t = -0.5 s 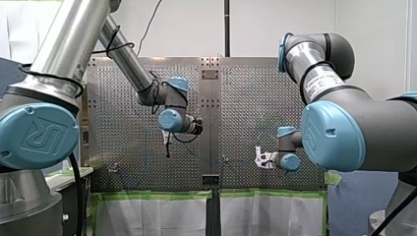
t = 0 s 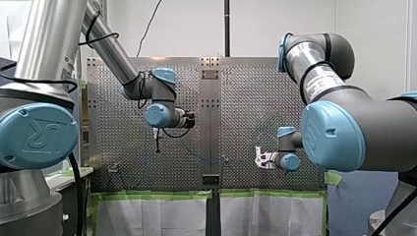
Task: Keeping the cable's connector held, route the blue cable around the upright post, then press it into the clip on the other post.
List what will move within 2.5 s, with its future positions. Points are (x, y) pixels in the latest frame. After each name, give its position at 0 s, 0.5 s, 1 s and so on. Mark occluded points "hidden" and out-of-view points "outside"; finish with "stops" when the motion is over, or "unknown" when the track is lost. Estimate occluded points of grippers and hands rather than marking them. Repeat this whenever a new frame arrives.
robot's left gripper: (194, 120) (187, 124) stops

